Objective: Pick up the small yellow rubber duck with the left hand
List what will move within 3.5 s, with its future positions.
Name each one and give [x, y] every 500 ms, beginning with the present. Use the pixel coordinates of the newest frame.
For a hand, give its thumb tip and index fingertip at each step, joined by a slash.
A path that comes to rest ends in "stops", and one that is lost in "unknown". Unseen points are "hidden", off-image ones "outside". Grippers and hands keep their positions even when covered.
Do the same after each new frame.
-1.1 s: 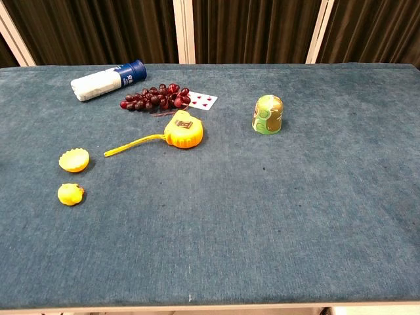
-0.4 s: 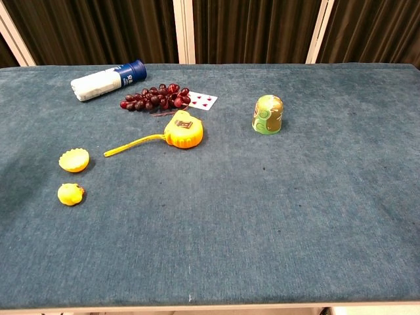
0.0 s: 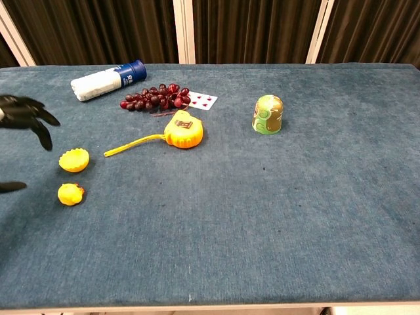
small yellow rubber duck: [71, 194] [71, 194] [73, 192] [65, 159] [63, 148] [72, 152] [74, 156] [73, 156]
left robot hand: [25, 185]/[49, 148] [52, 199]/[73, 169] [66, 200]/[79, 180] [60, 167]/[69, 149] [59, 154]/[67, 137] [68, 157]/[75, 142] [64, 156]/[87, 123] outside

